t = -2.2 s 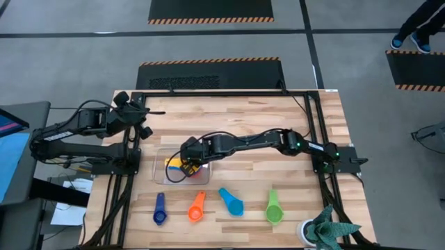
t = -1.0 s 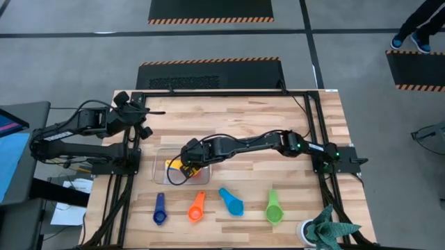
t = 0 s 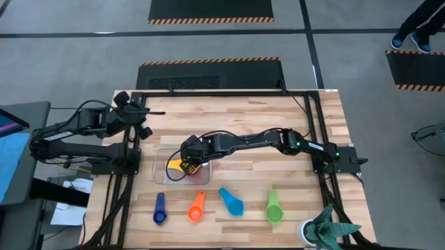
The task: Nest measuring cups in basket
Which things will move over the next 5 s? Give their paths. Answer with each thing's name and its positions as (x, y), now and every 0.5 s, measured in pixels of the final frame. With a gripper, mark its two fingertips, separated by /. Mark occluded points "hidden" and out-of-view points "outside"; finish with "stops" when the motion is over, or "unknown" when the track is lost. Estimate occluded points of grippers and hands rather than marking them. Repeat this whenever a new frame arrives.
robot's left gripper: (149, 109)/(149, 109) (149, 109)/(149, 109) (149, 109)/(149, 109) (149, 109)/(149, 109) (149, 109)/(149, 109) (149, 109)/(149, 109) (149, 109)/(149, 109) (153, 115)/(153, 115) (160, 119)/(160, 119) (166, 122)/(166, 122) (167, 123)/(167, 123)
robot's right gripper: (191, 160)/(194, 157) (190, 162)/(193, 158) (190, 161)/(193, 158) (187, 161)/(191, 158) (188, 162)/(193, 158) (186, 162)/(194, 156) (197, 161)/(202, 154) (237, 153)/(241, 146) (274, 161)/(278, 158) (271, 189)/(276, 187) (278, 207)/(282, 205)

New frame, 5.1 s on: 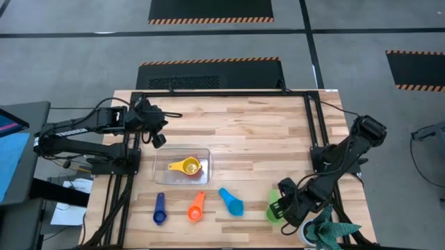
green measuring cup: (274, 209) (273, 210) (260, 185) (218, 140) (194, 147) (186, 161) (186, 166) stops
robot's left gripper: (168, 122)/(168, 122) (168, 122)/(168, 122) (168, 123)/(168, 123) (166, 123)/(166, 123) (157, 117)/(157, 117) (149, 113)/(149, 113) (150, 115)/(150, 115) stops
robot's right gripper: (279, 207)/(283, 205) (275, 215)/(279, 213) (264, 191)/(264, 191) (217, 136)/(217, 136) (188, 142)/(188, 142) (184, 158)/(184, 158) (186, 162)/(185, 161) (186, 158)/(185, 156) (186, 160)/(184, 158) (196, 146)/(195, 143) (229, 147)/(231, 144)

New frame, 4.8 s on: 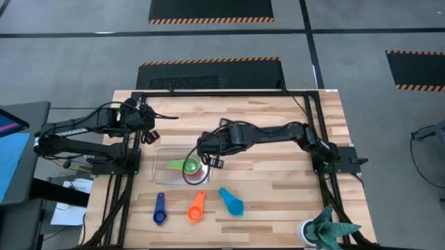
robot's right gripper: (216, 144)/(216, 141) (231, 147)/(233, 144) (257, 143)/(259, 141) (243, 175)/(245, 174) (238, 181)/(239, 179) (234, 176)/(236, 173) (232, 174)/(237, 169) (228, 188)/(229, 182) (235, 193)/(235, 186) (234, 205)/(234, 197) (236, 206)/(236, 198)

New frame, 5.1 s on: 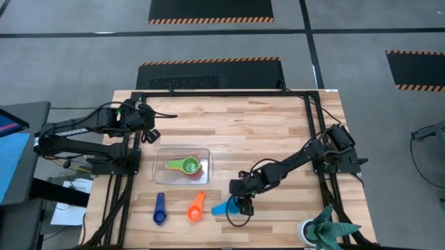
turquoise measuring cup: (229, 208) (229, 208) (231, 206) (223, 202) (202, 179) (182, 167) stops
robot's right gripper: (235, 206)/(235, 198) (234, 202)/(235, 195) (235, 202)/(235, 196) (233, 196)/(233, 195) (211, 170)/(211, 169) (184, 160)/(185, 159) (195, 160)/(196, 160) (193, 157)/(194, 156) (189, 158)/(190, 158) (186, 163)/(191, 161) (190, 165)/(195, 163)

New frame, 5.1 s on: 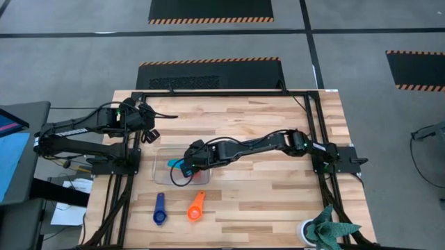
turquoise measuring cup: (185, 165) (186, 162) (186, 164) (186, 165) (186, 165) (187, 164) (187, 163) (192, 158) stops
robot's left gripper: (151, 117)/(151, 117) (151, 117)/(151, 117) (151, 117)/(151, 117) (163, 138)/(163, 138) (171, 167)/(171, 167) (173, 173)/(173, 173) (174, 169)/(174, 169) stops
robot's right gripper: (190, 165)/(195, 163) (191, 164)/(197, 161) (186, 157)/(190, 154) (215, 158)/(217, 153) (231, 153)/(234, 148) (231, 149)/(233, 144) (233, 149)/(235, 144) (232, 149)/(234, 144) (221, 155)/(222, 150) stops

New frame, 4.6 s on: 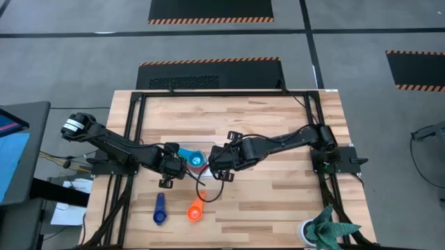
yellow measuring cup: (193, 160) (193, 160) (193, 160) (193, 160) (193, 159) (193, 159) hidden hidden (206, 154) (207, 158) (208, 159)
green measuring cup: (192, 159) (192, 159) (192, 159) (192, 159) (192, 159) (194, 158) (199, 156) (203, 154) (207, 153) (208, 157) (208, 158)
turquoise measuring cup: (192, 158) (192, 158) (192, 158) (192, 158) (193, 157) (194, 157) (199, 156) (203, 156) (207, 157) stops
clear plastic basket: (188, 160) (188, 160) (188, 160) (188, 160) (189, 159) (190, 158) (193, 154) (197, 151) (202, 149) (200, 152) (200, 153)
robot's left gripper: (177, 167)/(177, 167) (177, 167)/(177, 167) (177, 167)/(177, 167) (178, 167)/(178, 167) (182, 167)/(182, 167) (183, 161)/(183, 161) (185, 165)/(185, 165) (186, 159)/(186, 159) (187, 152)/(187, 152) (185, 158)/(185, 158) (189, 147)/(189, 147)
robot's right gripper: (222, 157)/(223, 151) (218, 156)/(220, 151) (211, 158)/(211, 153) (208, 165)/(208, 159) (210, 167)/(210, 162) (214, 169)/(214, 164) (215, 169)/(215, 164) (216, 169)/(216, 164) (214, 166)/(215, 161) (216, 163)/(217, 158) (217, 153)/(218, 148)

